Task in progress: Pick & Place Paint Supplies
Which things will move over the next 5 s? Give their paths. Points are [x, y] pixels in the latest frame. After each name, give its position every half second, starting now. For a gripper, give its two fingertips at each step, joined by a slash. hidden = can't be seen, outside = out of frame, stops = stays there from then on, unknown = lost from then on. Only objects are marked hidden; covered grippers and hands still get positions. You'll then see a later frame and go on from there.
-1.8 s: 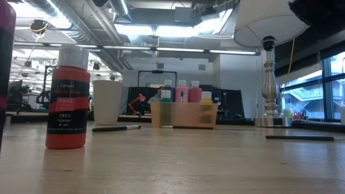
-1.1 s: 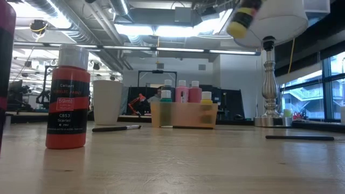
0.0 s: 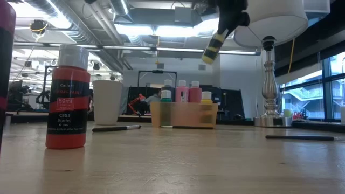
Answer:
yellow paint bottle: [215, 46] [203, 63] [203, 81] [203, 88] [205, 102] [205, 108] stops
robot's right gripper: [220, 35]/[223, 38] [207, 53]/[209, 55] [206, 72]/[208, 73] [205, 77]/[208, 79] [206, 91]/[208, 91] [205, 97]/[208, 98] [203, 97]/[207, 98] [202, 97]/[205, 98] [206, 96]/[209, 97] [197, 82]/[201, 83] [189, 35]/[189, 45]

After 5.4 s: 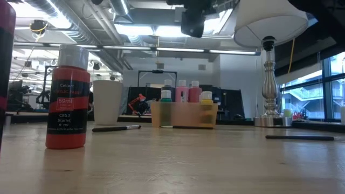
robot's right gripper: [191, 13]/[189, 27] outside/[197, 15] outside [203, 0]/[213, 14] [169, 22]/[188, 35] [158, 59]/[175, 66] [165, 85]/[177, 90] [174, 102]/[176, 101] [181, 120]/[182, 116] [173, 121]/[175, 116] [174, 120]/[176, 116]

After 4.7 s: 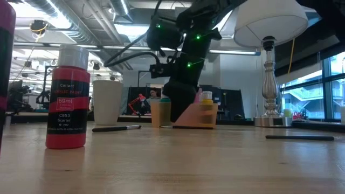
robot's right gripper: [173, 120]/[175, 116] [174, 121]/[176, 117] [173, 130]/[176, 126] [171, 131]/[174, 129] [170, 131]/[174, 128] [170, 131]/[173, 128] [168, 131]/[171, 128] [168, 131]/[170, 128] [162, 131]/[165, 128] [165, 123]/[167, 119] [164, 126]/[167, 122]

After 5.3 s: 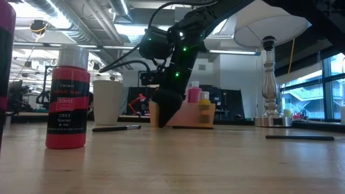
robot's right gripper: [161, 127]/[163, 123] [159, 128]/[161, 125] [159, 130]/[162, 126] [161, 131]/[164, 127] stops

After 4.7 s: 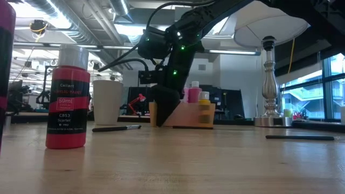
robot's right gripper: [160, 131]/[163, 129] [161, 132]/[163, 130] [163, 131]/[166, 127] [164, 125]/[166, 122] [162, 112]/[164, 110] [169, 95]/[172, 93] [177, 64]/[183, 69] [199, 18]/[210, 33] [123, 2]/[142, 18] [122, 6]/[138, 18] [100, 13]/[118, 26]

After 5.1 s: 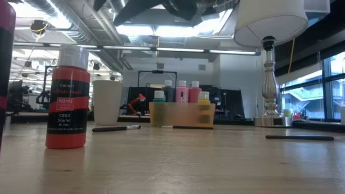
robot's right gripper: [99, 11]/[117, 25] [160, 46]/[176, 55] [248, 43]/[250, 53] [268, 17]/[264, 27] outside outside outside outside outside outside outside

